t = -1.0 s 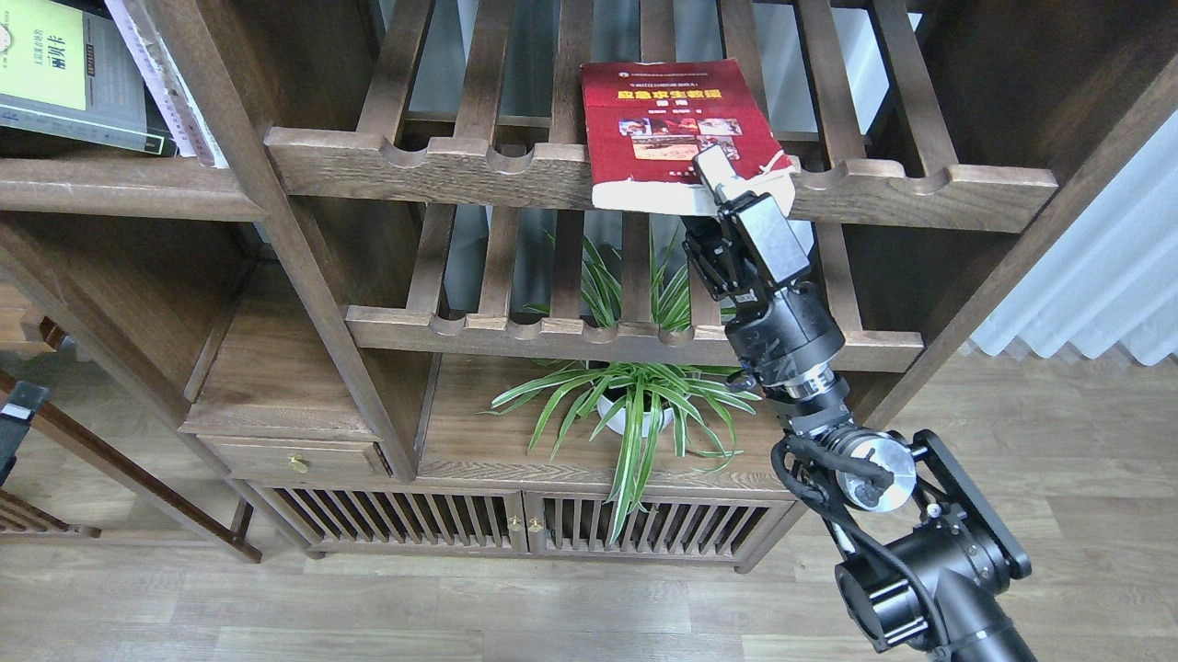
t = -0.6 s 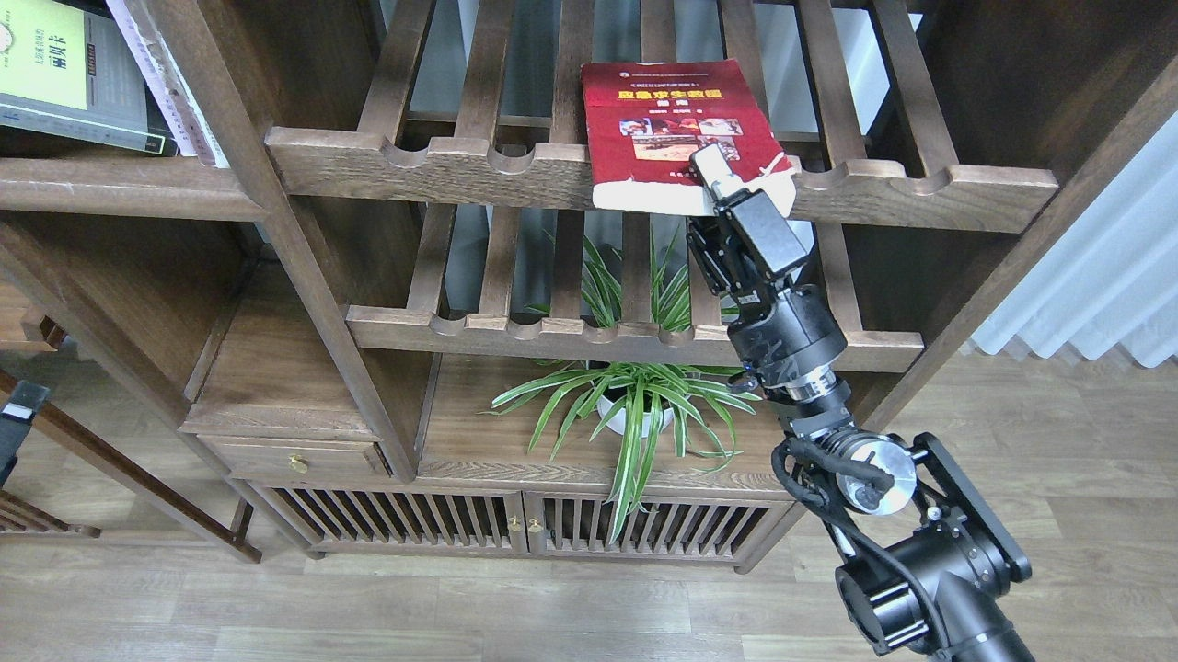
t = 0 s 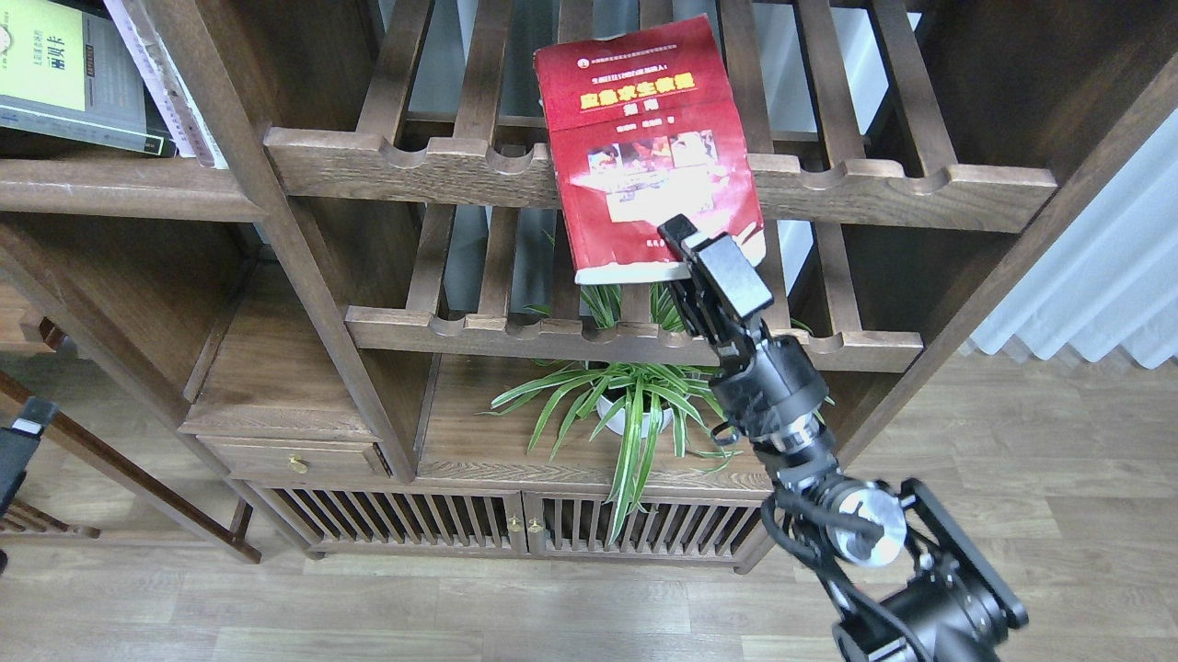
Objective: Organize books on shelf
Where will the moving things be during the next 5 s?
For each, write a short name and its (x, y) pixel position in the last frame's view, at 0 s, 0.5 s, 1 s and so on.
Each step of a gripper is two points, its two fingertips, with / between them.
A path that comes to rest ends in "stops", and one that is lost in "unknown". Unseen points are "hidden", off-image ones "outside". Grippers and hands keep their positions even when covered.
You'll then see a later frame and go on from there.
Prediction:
red book: (650, 151) (558, 289) (538, 408) (520, 496) (493, 533) (490, 543) (458, 517) (263, 391) (70, 243) (10, 40) hidden
robot's left gripper: outside/(102, 434) (113, 451)/(201, 488) (212, 476)/(291, 513) (283, 474)/(360, 512) (364, 503)/(435, 542) (425, 505)/(479, 537) (477, 515)/(480, 517) (345, 446)/(349, 448) outside outside outside
robot's right gripper: (658, 210)/(655, 212) (577, 365)/(574, 368) (554, 449)/(551, 452) (550, 523)/(547, 527) (516, 571)/(513, 575) (504, 581)/(501, 585) (504, 586)/(497, 598) (523, 573)/(478, 660) stops

